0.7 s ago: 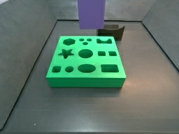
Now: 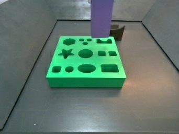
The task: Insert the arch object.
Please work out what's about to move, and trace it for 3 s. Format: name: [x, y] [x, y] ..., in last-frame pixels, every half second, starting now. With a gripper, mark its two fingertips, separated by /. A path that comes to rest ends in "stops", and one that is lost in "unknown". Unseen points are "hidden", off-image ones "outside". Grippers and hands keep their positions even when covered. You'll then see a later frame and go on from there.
purple arch block: [102, 17] [107, 19] [109, 21] [108, 21] [106, 23] [106, 26] [105, 28]
robot gripper: [90, 3]/[114, 2] [97, 11]/[118, 11] [100, 15]/[119, 16] [99, 16]/[118, 17] [97, 18]/[116, 19] [97, 24]/[115, 25] [96, 27]/[115, 28]

